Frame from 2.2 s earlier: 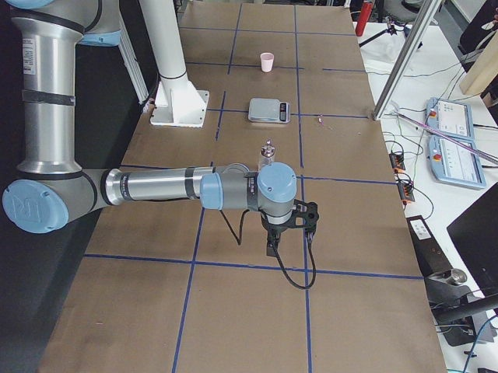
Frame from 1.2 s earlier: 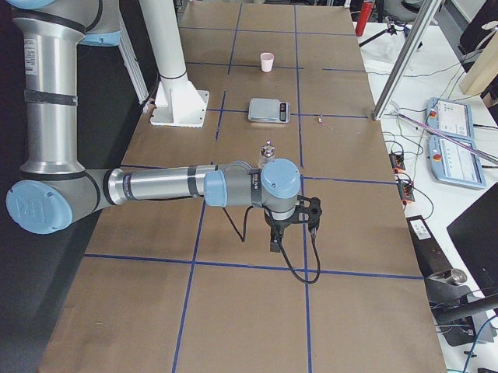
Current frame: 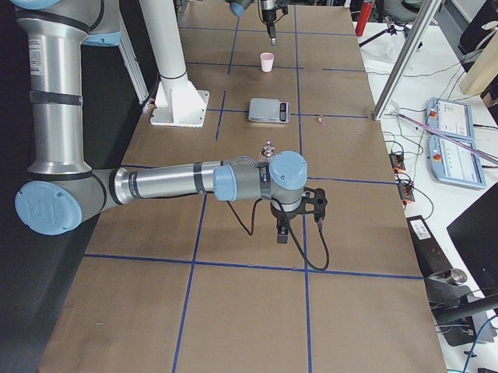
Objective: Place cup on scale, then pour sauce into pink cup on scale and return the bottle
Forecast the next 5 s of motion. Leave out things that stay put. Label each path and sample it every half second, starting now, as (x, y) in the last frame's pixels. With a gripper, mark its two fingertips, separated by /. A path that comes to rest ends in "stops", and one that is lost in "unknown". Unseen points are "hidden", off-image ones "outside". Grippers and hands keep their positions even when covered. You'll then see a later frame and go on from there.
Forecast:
pink cup: (267, 62) (267, 62) (267, 62) (267, 62) (267, 62) (268, 61) (268, 68) (266, 80) (265, 92) (264, 97) (264, 98)
robot's left gripper: (271, 41)/(273, 46) (267, 49)/(270, 54) (267, 51)/(270, 56) (265, 53)/(268, 59) (264, 57)/(266, 60) (266, 58)/(266, 58) (270, 58)/(270, 58) (269, 74)/(269, 75) (260, 89)/(261, 89) (260, 93)/(260, 93) (260, 94)/(260, 94)

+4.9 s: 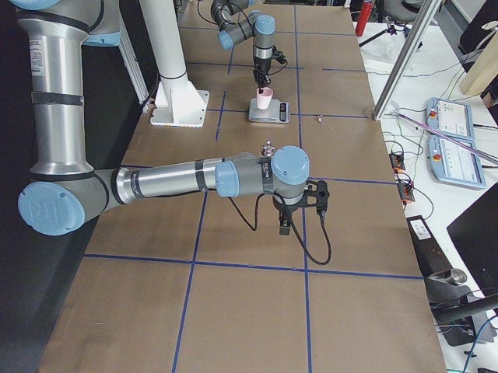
robot's left gripper: (260, 94)/(260, 94) (259, 93)/(263, 97) (257, 88)/(264, 95) (259, 78)/(267, 85) (274, 62)/(281, 68) (280, 53)/(287, 59) (288, 38)/(293, 44) (293, 22)/(293, 30) (296, 9)/(295, 19) stops
robot's right gripper: (286, 201)/(284, 228) (286, 201)/(284, 227) (286, 198)/(285, 225) (284, 178)/(283, 204) (266, 139)/(262, 162) (253, 126)/(247, 146) (249, 134)/(244, 151) (258, 144)/(253, 160) (264, 148)/(260, 163) (267, 154)/(263, 168) (268, 159)/(265, 173)

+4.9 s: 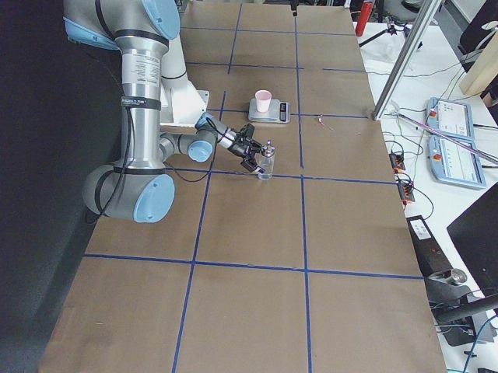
clear glass sauce bottle with metal spout: (266, 161) (267, 154) (268, 146) (269, 127) (270, 111) (272, 98) (274, 101) (276, 103) stops
robot's left gripper: (297, 8)/(295, 17) (297, 8)/(295, 17) (297, 7)/(295, 17) (295, 6)/(293, 16) (293, 0)/(290, 9) stops
robot's right gripper: (267, 158)/(264, 172) (269, 159)/(266, 172) (270, 148)/(269, 158) (270, 131)/(272, 138) (271, 112)/(276, 115) (273, 107)/(278, 105) (275, 107)/(280, 99) (277, 110)/(282, 98) stops

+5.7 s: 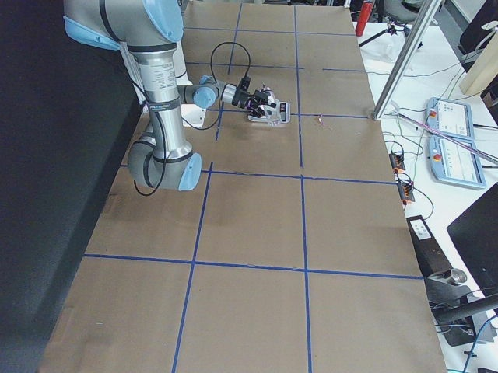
clear glass sauce bottle with metal spout: (271, 108) (269, 107) (268, 105) (276, 118) (280, 131) (279, 140) (277, 150) (275, 156) (273, 158) stops
robot's right gripper: (272, 116)/(276, 107) (267, 110)/(270, 107) (268, 110)/(271, 113) (277, 120)/(279, 127) (281, 136)/(281, 144) (279, 146)/(277, 156) (279, 154)/(275, 165) (277, 159)/(274, 169) (276, 160)/(273, 170) (276, 158)/(272, 170) (270, 152)/(265, 166)

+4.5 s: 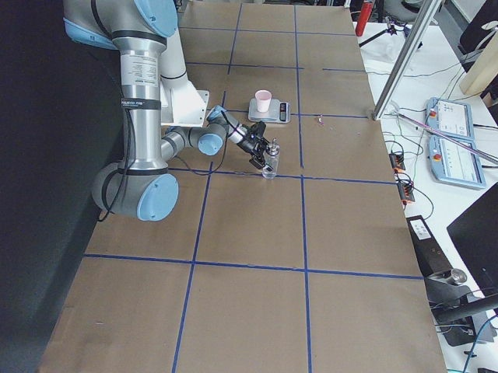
robot's left gripper: outside/(292, 2) outside/(292, 2) outside/(293, 1) outside/(293, 1) outside/(292, 1) outside/(292, 1) outside/(291, 1) outside/(284, 3) outside stops
robot's right gripper: (276, 158)/(272, 170) (270, 152)/(266, 166) (254, 153)/(250, 167) (231, 141)/(227, 154) (235, 128)/(232, 144) (259, 157)/(263, 177) (256, 218)/(264, 243) (263, 234)/(269, 260) (265, 232)/(270, 259) (264, 231)/(268, 258) (262, 232)/(265, 260)

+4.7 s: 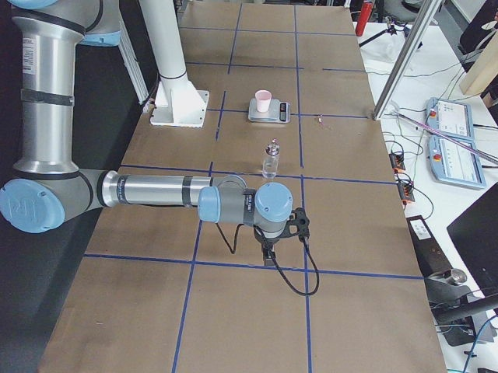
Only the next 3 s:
robot's right gripper: (263, 230)/(267, 258) (261, 234)/(264, 262) (262, 239)/(263, 268) (263, 240)/(263, 269) (263, 241)/(263, 270) (266, 242)/(264, 271) (270, 240)/(270, 269)

